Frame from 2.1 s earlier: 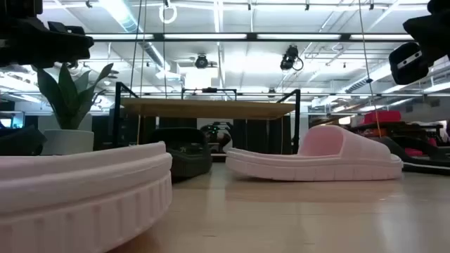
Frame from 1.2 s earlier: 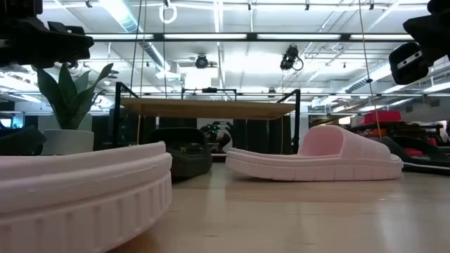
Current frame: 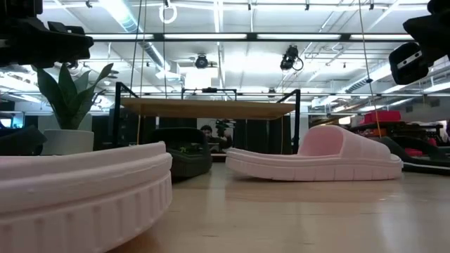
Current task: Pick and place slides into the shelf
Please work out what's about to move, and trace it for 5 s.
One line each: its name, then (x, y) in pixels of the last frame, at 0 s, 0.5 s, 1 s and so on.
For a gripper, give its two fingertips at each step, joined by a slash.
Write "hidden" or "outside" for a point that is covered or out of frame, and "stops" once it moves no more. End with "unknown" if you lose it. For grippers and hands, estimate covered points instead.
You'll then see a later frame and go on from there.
pink slide sandal: (316, 157) (316, 157) (316, 157) (316, 157) (316, 157) (316, 157) (316, 157) (316, 157) (317, 157) (326, 157) (334, 157)
robot's left gripper: (91, 42)/(89, 42) (92, 42)/(88, 41) (92, 27)/(89, 25) (90, 3)/(88, 1) outside outside outside outside outside outside outside
robot's right gripper: (409, 23)/(408, 24) (409, 23)/(408, 24) (409, 23)/(408, 24) (409, 23)/(408, 24) (408, 26)/(407, 26) outside outside outside (282, 59)/(282, 64) (308, 123)/(313, 119) (330, 141)/(334, 134)

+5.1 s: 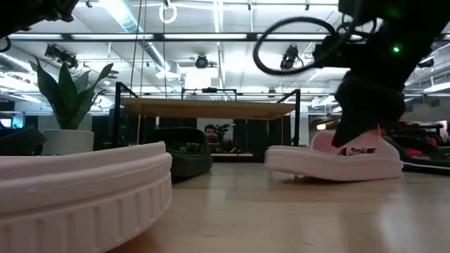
pink slide sandal: (335, 157) (352, 98) (317, 44) (286, 49) (281, 71) (276, 93) (271, 93) (260, 94) stops
robot's right gripper: (336, 146)/(339, 138) (341, 131)/(341, 130) (292, 16)/(292, 16) (257, 53)/(257, 53) (258, 88)/(258, 87) (259, 90)/(260, 88) (252, 86)/(253, 82) (252, 86)/(253, 82) (257, 91)/(258, 87) (259, 98)/(260, 94) (264, 95)/(264, 94)

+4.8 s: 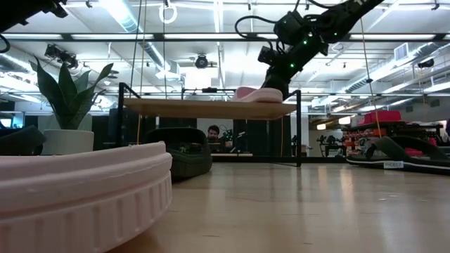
pink slide sandal: (258, 96) (267, 97) stops
robot's right gripper: (258, 97)/(258, 96) (268, 99)/(268, 99) (266, 94)/(267, 91) (249, 57)/(249, 60) (271, 5)/(257, 12) (277, 29)/(265, 33) (277, 60)/(267, 61) (271, 64)/(263, 65) stops

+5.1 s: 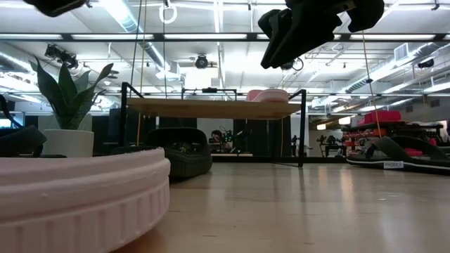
pink slide sandal: (77, 200) (74, 195) (75, 197) (75, 197) (75, 197) (76, 197) (77, 196) (77, 195) (64, 188) (7, 156) hidden
robot's right gripper: (272, 65)/(264, 66) (272, 65)/(264, 66) (272, 65)/(264, 65) (272, 65)/(264, 66) (272, 65)/(264, 66) (274, 64)/(265, 65) (276, 63)/(265, 64) (276, 63)/(266, 63) (284, 76)/(272, 76) (307, 114)/(294, 112) (282, 92)/(271, 90)

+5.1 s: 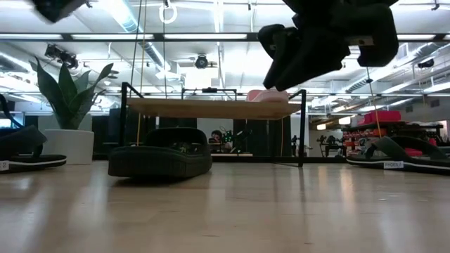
pink slide sandal: hidden hidden hidden hidden hidden hidden hidden (195, 37) (218, 55) (228, 73) (232, 88)
robot's left gripper: outside outside outside outside outside outside outside (166, 2)/(166, 1) (230, 35)/(230, 36) (233, 64)/(233, 65) (227, 80)/(228, 80)
robot's right gripper: (277, 87)/(266, 85) (278, 87)/(268, 87) (281, 91)/(270, 89) (270, 93)/(261, 91) (267, 93)/(258, 90) (267, 93)/(258, 91) (268, 93)/(259, 91) (325, 132)/(316, 131) (379, 141)/(372, 137) (364, 89)/(362, 87) (378, 92)/(376, 92)

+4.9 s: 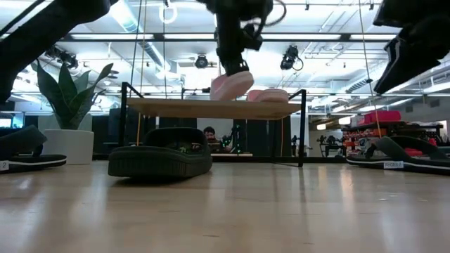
pink slide sandal: (231, 86) (235, 93) stops
robot's left gripper: (230, 75)/(230, 76) (234, 84)/(234, 85) (238, 88)/(240, 91) (244, 78)/(247, 83) (245, 36)/(250, 37) outside outside outside outside outside outside
robot's right gripper: (377, 92)/(375, 91) (378, 91)/(375, 90) (378, 91)/(375, 90) (378, 91)/(375, 90) (383, 93)/(380, 93) outside outside outside outside outside outside

